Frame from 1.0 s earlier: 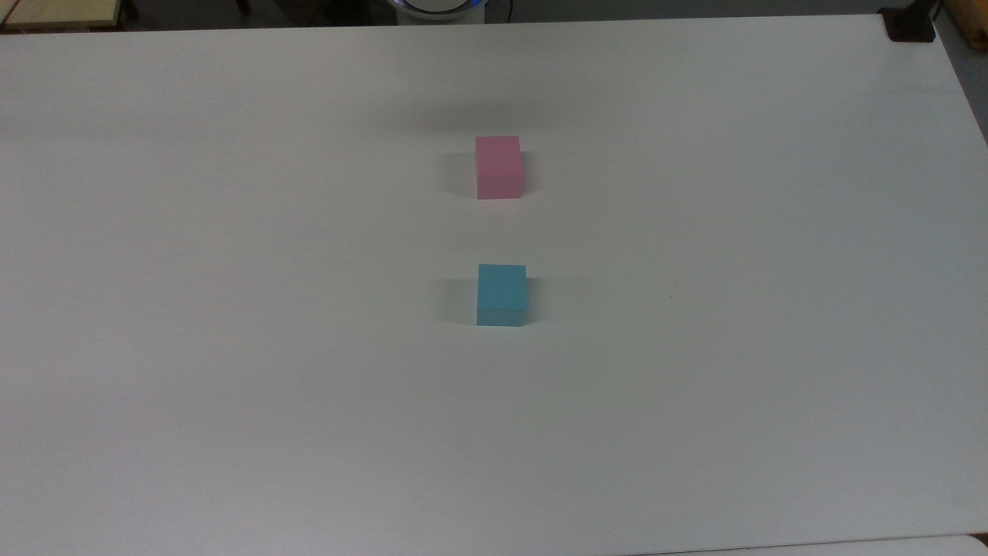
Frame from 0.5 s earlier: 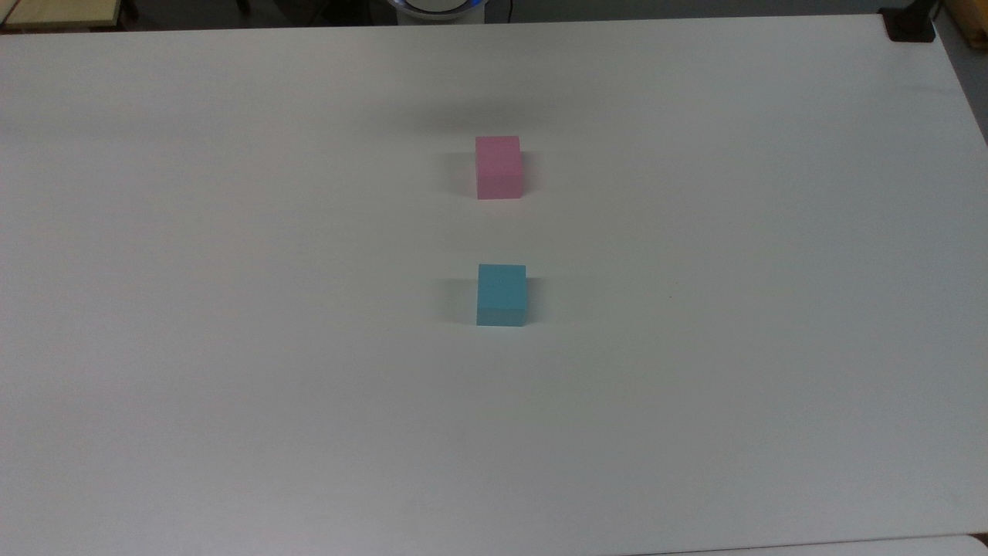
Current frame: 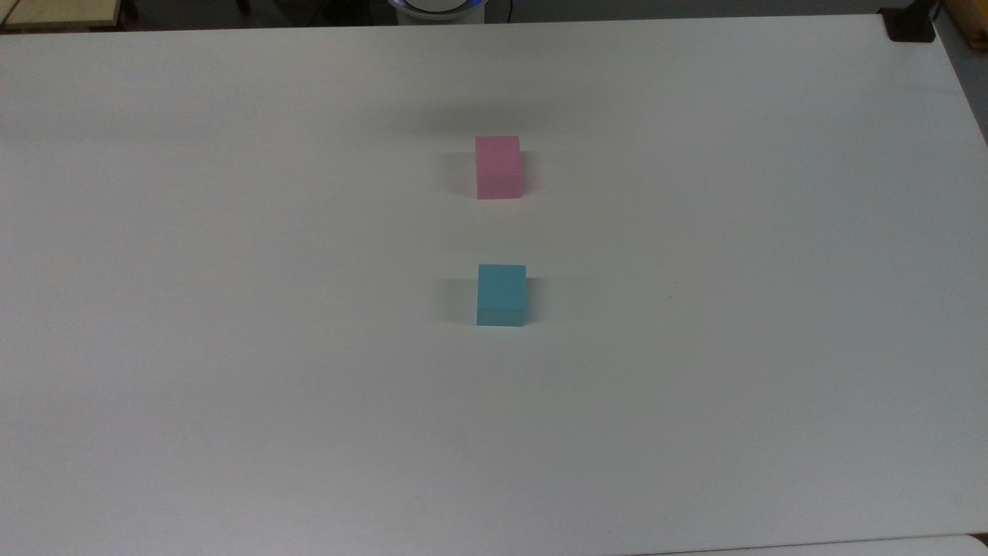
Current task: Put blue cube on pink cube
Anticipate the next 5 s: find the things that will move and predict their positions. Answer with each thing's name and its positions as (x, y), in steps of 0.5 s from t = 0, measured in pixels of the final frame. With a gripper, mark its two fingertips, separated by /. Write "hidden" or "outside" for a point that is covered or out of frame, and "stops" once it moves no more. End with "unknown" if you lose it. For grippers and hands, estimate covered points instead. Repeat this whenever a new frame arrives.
blue cube: (502, 295) (502, 295) (502, 295) (502, 295) (502, 295) (502, 295) (504, 296) (506, 289) (492, 202) (488, 138) (494, 82)
black robot gripper: outside (317, 35)/(415, 35) (389, 140)/(481, 142) (449, 224)/(532, 227) (463, 266)/(541, 267) (466, 290)/(540, 293) (476, 302)/(533, 304) (479, 296)/(533, 297) (461, 211)/(523, 215) (454, 147)/(520, 152) (460, 94)/(526, 97)

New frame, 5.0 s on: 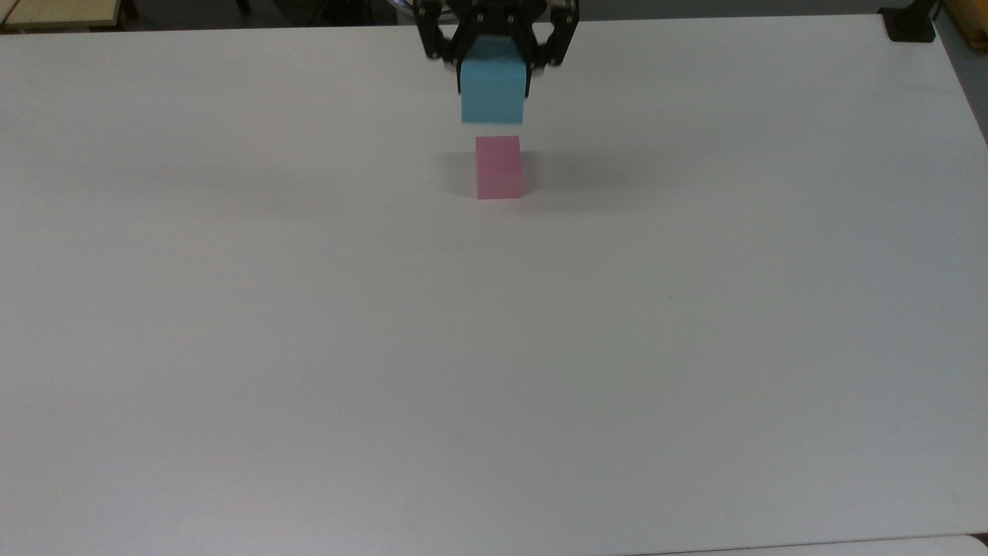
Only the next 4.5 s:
blue cube: (494, 80) (542, 3) (531, 31) (515, 100) (496, 128) (499, 135) stops
black robot gripper: (460, 93)/(526, 96) (508, 13)/(574, 13) (501, 40)/(560, 42) (488, 109)/(541, 112) (470, 137)/(522, 139) (471, 144)/(524, 145) (467, 144)/(529, 145) (462, 133)/(535, 136) (459, 53)/(546, 56) outside

